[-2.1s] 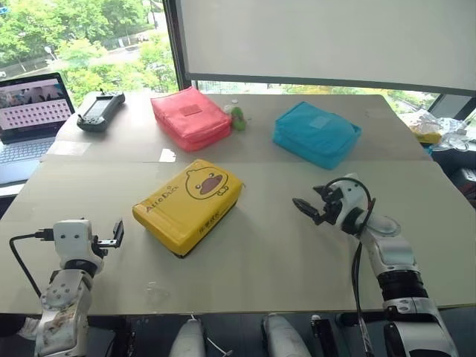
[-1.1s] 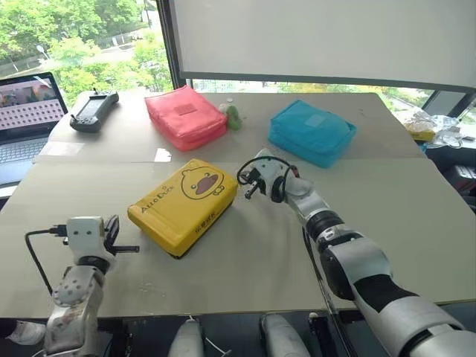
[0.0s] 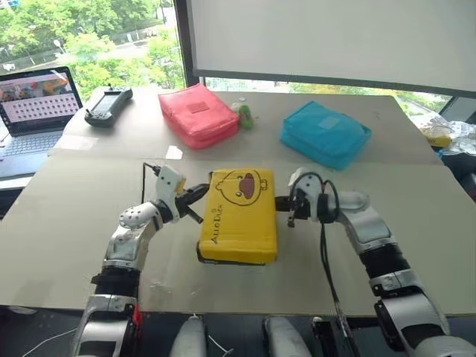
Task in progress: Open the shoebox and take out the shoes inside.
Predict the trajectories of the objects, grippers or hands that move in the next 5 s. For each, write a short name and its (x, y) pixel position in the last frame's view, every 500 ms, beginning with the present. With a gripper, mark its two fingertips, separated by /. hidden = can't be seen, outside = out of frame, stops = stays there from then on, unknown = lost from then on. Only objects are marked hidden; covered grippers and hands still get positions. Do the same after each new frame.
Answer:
yellow and black shoebox: (239, 216) (259, 221) (254, 221) (242, 220) (203, 214) (200, 222) (199, 224) (200, 223) (200, 222) (202, 222) (202, 216)
pink shoe with white sole: hidden hidden hidden hidden (249, 222) (249, 222) (248, 222) (248, 222) (249, 222) (250, 221) (249, 210)
pink shoe with white sole: hidden hidden hidden hidden (223, 227) (222, 227) (219, 227) (220, 227) (220, 227) (221, 226) (217, 219)
left gripper: (207, 184)/(210, 187) (203, 186)/(206, 188) (176, 195)/(181, 209) (152, 210)/(161, 245) (119, 190)/(126, 235) (107, 189)/(115, 234) (132, 205)/(136, 245) (134, 214)/(140, 254) (136, 223)/(143, 263) (136, 224)/(142, 264) (141, 218)/(148, 256)
right gripper: (266, 202)/(266, 205) (297, 208)/(296, 210) (296, 216)/(296, 218) (265, 214)/(265, 217) (175, 196)/(174, 198) (202, 182)/(203, 193) (225, 180)/(228, 209) (227, 198)/(232, 223) (228, 215)/(236, 237) (234, 226)/(238, 231) (230, 209)/(233, 213)

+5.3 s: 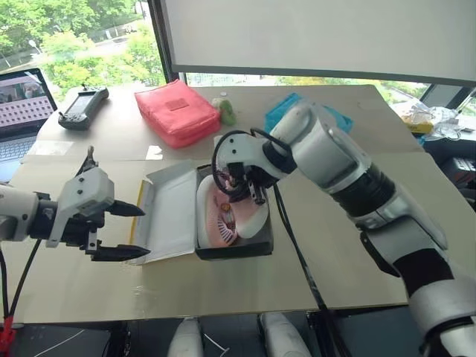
yellow and black shoebox: (202, 212) (192, 231) (189, 227) (196, 228) (203, 228) (197, 229) (187, 230) (194, 229) (195, 229) (194, 227) (198, 200)
pink shoe with white sole: (248, 202) (236, 226) (234, 222) (226, 227) (280, 146) (310, 163) (328, 178) (334, 179) stops
pink shoe with white sole: (214, 213) (201, 232) (198, 229) (205, 230) (216, 232) (211, 232) (204, 233) (209, 232) (210, 232) (209, 230) (218, 207)
left gripper: (145, 214)/(151, 251) (145, 216)/(149, 254) (142, 216)/(146, 254) (140, 213)/(144, 251) (141, 213)/(146, 250) (146, 205)/(152, 241) (150, 199)/(158, 234) (146, 203)/(155, 236) (146, 205)/(156, 238) (146, 207)/(155, 239) (146, 202)/(155, 236)
right gripper: (227, 197)/(230, 202) (219, 217)/(220, 222) (219, 214)/(219, 219) (216, 216)/(216, 221) (283, 134)/(284, 138) (343, 130)/(345, 133) (366, 123)/(368, 128) (261, 181)/(259, 187) (219, 223)/(217, 228) (214, 223)/(213, 229) (221, 200)/(220, 205)

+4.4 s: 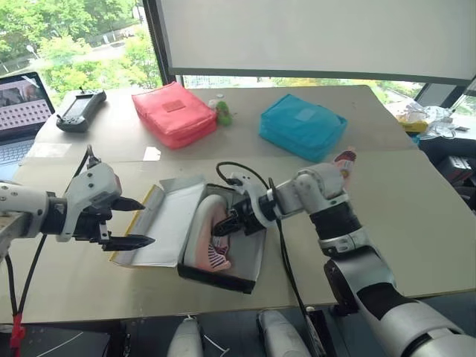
yellow and black shoebox: (193, 232) (197, 205) (204, 208) (197, 207) (205, 215) (220, 213) (219, 213) (218, 213) stops
pink shoe with white sole: (207, 234) (217, 212) (215, 209) (207, 206) (223, 210) (235, 212) (234, 212) (232, 211) (233, 211) (231, 210) (218, 203)
right gripper: (213, 228)/(212, 234) (220, 205)/(219, 210) (221, 205)/(219, 209) (211, 199)/(210, 204) (207, 187)/(206, 191) (216, 149)/(215, 152) (227, 182)/(227, 186) (238, 214)/(239, 221) (238, 223)/(239, 229) (239, 215)/(239, 219) (219, 180)/(219, 184)

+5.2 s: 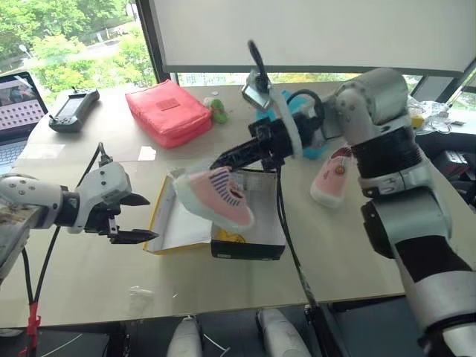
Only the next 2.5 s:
pink shoe with white sole: (213, 199) (289, 106) (400, 135) (390, 184) (389, 189) (394, 192)
left gripper: (150, 203)/(159, 235) (151, 199)/(159, 231) (158, 196)/(164, 227) (160, 194)/(166, 226) (154, 203)/(162, 234) (121, 179)/(150, 187)
right gripper: (210, 166)/(210, 170) (296, 63)/(299, 68) (408, 113)/(410, 116) (386, 181)/(388, 187) (399, 155)/(381, 178) (345, 190)/(344, 192)

